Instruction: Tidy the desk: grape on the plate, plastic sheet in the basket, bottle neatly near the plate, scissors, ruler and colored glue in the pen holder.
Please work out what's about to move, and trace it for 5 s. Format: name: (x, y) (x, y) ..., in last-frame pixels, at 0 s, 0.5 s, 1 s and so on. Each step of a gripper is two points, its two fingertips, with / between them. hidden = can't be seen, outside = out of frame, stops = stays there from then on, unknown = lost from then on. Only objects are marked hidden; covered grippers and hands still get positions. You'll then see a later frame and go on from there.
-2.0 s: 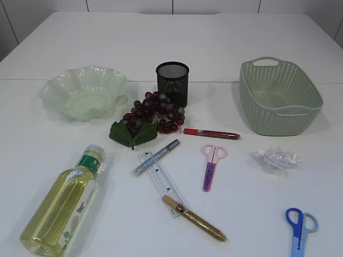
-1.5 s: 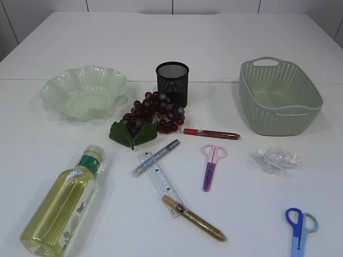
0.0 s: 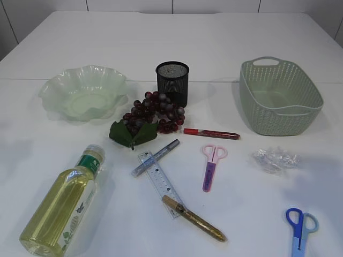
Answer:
dark red grape bunch with leaves: (148, 119) (148, 119) (148, 119) (148, 119) (148, 119) (148, 119) (148, 119) (149, 119) (149, 118) (146, 114) (141, 104)
robot's left gripper: outside (85, 54)/(106, 55) (138, 92)/(157, 97) (139, 93)/(158, 100) (140, 98)/(159, 105) (141, 104)/(159, 111) (141, 105)/(159, 112) (142, 110)/(159, 117) (146, 113)/(153, 116) (145, 117)/(150, 119) (142, 100)/(147, 102)

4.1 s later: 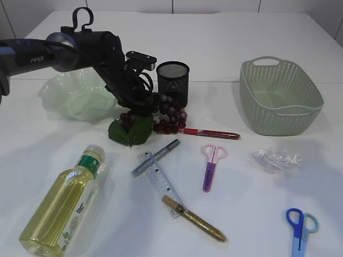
dark red grape bunch with leaves: (149, 118) (146, 113) (138, 101) (124, 68) (108, 42) (97, 58) (86, 73) (91, 84) (98, 87) stops
robot's left gripper: (147, 114)/(153, 116) (144, 117)/(149, 119) (141, 96)/(146, 99) (134, 58)/(139, 60) (91, 9)/(97, 10) outside (74, 54)/(81, 54) (70, 63)/(91, 64) (53, 37)/(75, 38) (29, 49)/(50, 49) outside/(18, 115)
robot's right gripper: outside outside outside outside outside outside outside outside outside outside (314, 147)/(341, 143)

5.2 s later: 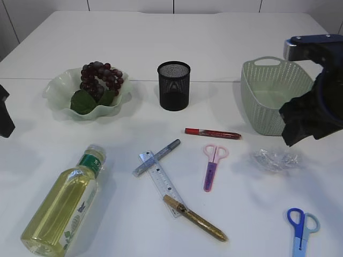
crumpled clear plastic sheet: (277, 160) (277, 160) (277, 160) (273, 161) (273, 151) (283, 116) (294, 77) (283, 105) stops
robot's left gripper: outside/(10, 131) outside/(11, 131) outside/(11, 131) outside/(14, 129) outside/(14, 128) outside/(14, 128) outside/(15, 127) outside/(15, 127) outside/(17, 123) (26, 140)/(49, 145) (39, 175)/(74, 182)
robot's right gripper: (289, 141)/(314, 136) (266, 154)/(294, 145) (263, 162)/(287, 151) (265, 170)/(281, 163) (269, 166)/(275, 164) (277, 119)/(284, 117) (288, 71)/(295, 71) (276, 77)/(304, 76) (302, 70)/(333, 69) outside outside

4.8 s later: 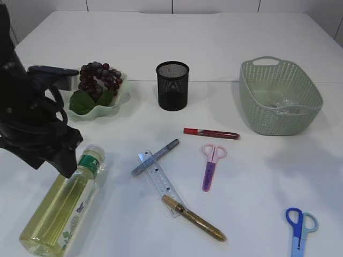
bottle of yellow tea: (64, 206) (64, 206) (64, 206) (64, 206) (61, 205) (61, 205) (57, 198) (50, 187) (47, 160) (45, 120) (52, 97)
robot's left gripper: (43, 164)/(70, 171) (39, 186)/(74, 193) (47, 189)/(81, 196) (48, 196)/(81, 204) (52, 204)/(83, 212) (56, 204)/(79, 210) (51, 201)/(74, 208) (54, 181)/(74, 191) (44, 158)/(65, 170) (45, 122)/(68, 128) (62, 111)/(84, 117)

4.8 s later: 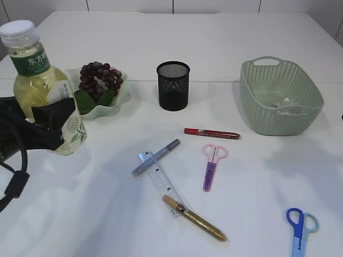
bottle of yellow tea: (46, 94) (61, 101) (76, 108) (91, 115) stops
robot's left gripper: (51, 99)/(74, 105) (78, 117)/(99, 123) (89, 118)/(107, 123) (93, 116)/(114, 121) (85, 88)/(114, 93) (62, 29)/(92, 33) (24, 57)/(53, 61) outside/(19, 166) (6, 173)/(33, 175) stops
robot's right gripper: outside outside outside outside outside outside outside (341, 137)/outside (328, 196)/outside (303, 213)/(337, 227) (290, 230)/(322, 241)

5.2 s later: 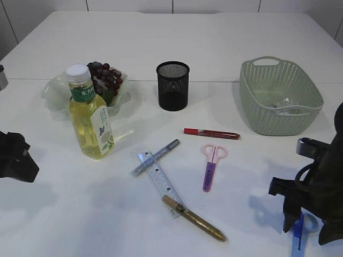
blue scissors: (300, 233) (300, 233) (300, 233) (298, 233) (295, 231) (274, 205) (231, 116) (197, 74) (186, 39) (183, 34) (178, 62)
robot's left gripper: (6, 173)/(34, 176) (5, 175)/(32, 178) (5, 175)/(32, 178) (5, 175)/(32, 178) (5, 175)/(32, 178) (5, 175)/(32, 178) (6, 175)/(34, 178) (8, 178)/(36, 180) (3, 188)/(31, 190) (0, 192)/(28, 195) outside/(27, 195)
robot's right gripper: (288, 230)/(319, 241) (286, 236)/(316, 247) (284, 234)/(313, 245) (291, 238)/(307, 243) (291, 237)/(304, 241) (274, 211)/(286, 214) (223, 112)/(232, 114) (194, 72)/(201, 74) (183, 35)/(189, 37) (178, 32)/(183, 32) (169, 41)/(175, 40)

